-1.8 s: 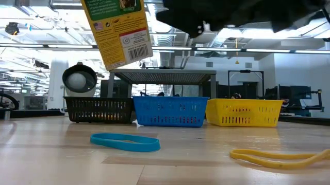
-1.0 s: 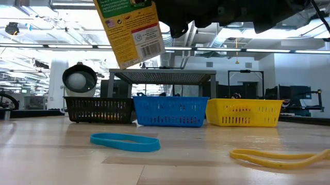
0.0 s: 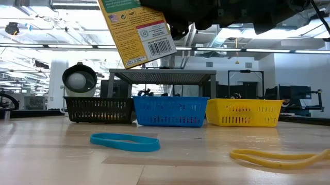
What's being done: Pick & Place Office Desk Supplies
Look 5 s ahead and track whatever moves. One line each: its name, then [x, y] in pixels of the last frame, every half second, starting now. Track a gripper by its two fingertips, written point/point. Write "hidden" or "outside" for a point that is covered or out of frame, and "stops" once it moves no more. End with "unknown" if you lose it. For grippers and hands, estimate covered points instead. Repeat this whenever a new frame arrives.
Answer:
yellow crayon box: [137, 22] [133, 29] [129, 36] [120, 56] [109, 79] [110, 85] [111, 90] [105, 115] stops
robot's right gripper: [142, 1]/[141, 3] [141, 2]/[141, 4] [129, 19]/[130, 21] [113, 51]/[114, 52] [109, 70]/[110, 70] [115, 79]/[115, 79] [114, 78]/[115, 79] [105, 60]/[110, 63] [140, 16]/[139, 24] outside outside

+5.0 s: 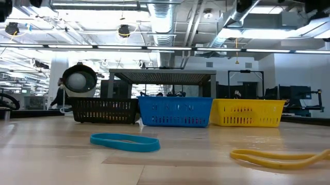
robot's left gripper: outside outside outside [56, 15]/[43, 1] [11, 75]/outside outside outside outside outside stops

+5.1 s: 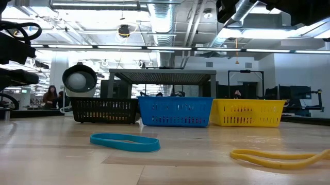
blue rubber band: hidden hidden hidden [7, 108] [88, 73] [131, 45] [140, 32] [140, 31] [138, 24] [137, 21] [138, 20]
robot's left gripper: outside outside outside outside [98, 68]/[98, 68] [137, 40]/[137, 40] [144, 24]/[144, 24] [144, 19]/[144, 19] [140, 15]/[140, 15] [142, 20]/[141, 20] [143, 19]/[143, 19]
robot's right gripper: outside outside outside outside outside outside/[157, 15] outside/[143, 21] [142, 9]/[143, 29] [141, 26]/[144, 42] [142, 8]/[143, 28] outside/[142, 15]

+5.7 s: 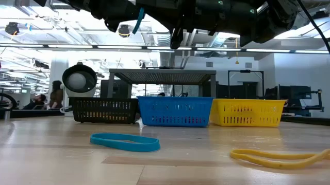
blue rubber band: [140, 19] [139, 24] [147, 28] [163, 72] [174, 88] hidden hidden hidden hidden [187, 96] hidden
robot's left gripper: [144, 16]/[144, 16] [145, 13]/[143, 6] [137, 13]/outside [126, 15]/[119, 2] [126, 16]/[119, 3] [126, 16]/[119, 3] [126, 16]/[119, 2] [124, 21]/[118, 8] [125, 22]/[119, 9] [125, 21]/[119, 7] [126, 17]/[120, 3]
robot's right gripper: [137, 2]/[137, 3] [137, 4]/[137, 4] [142, 9]/[142, 9] [155, 59]/[155, 59] [166, 83]/[166, 83] [172, 91]/[172, 91] [167, 107]/[167, 107] [162, 107]/[164, 108] [166, 96]/[170, 100] [176, 86]/[176, 92] [187, 93]/[186, 97]

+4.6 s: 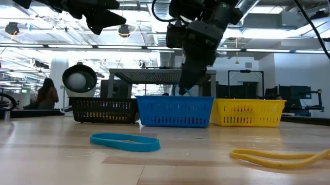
robot's left gripper: [125, 21]/[119, 7] [126, 18]/[120, 5] [125, 15]/[118, 2] [124, 15]/[118, 1] [127, 2]/outside outside outside outside [56, 55]/[19, 29] outside [19, 80]/outside
robot's right gripper: [180, 88]/[180, 94] [187, 92]/[186, 97] [148, 41]/[149, 53] [141, 32]/[144, 47] [132, 15]/[135, 34] outside outside outside outside outside outside

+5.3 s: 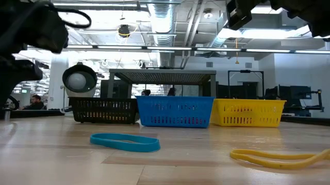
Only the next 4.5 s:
blue rubber band: hidden hidden hidden hidden hidden hidden [0, 134] [80, 23] [141, 27] [166, 54]
robot's left gripper: outside outside outside outside outside outside outside [87, 35]/[87, 35] [147, 25]/[147, 25] [166, 48]/[166, 47]
robot's right gripper: outside outside outside outside outside outside outside outside outside/[202, 2] outside/[204, 10]

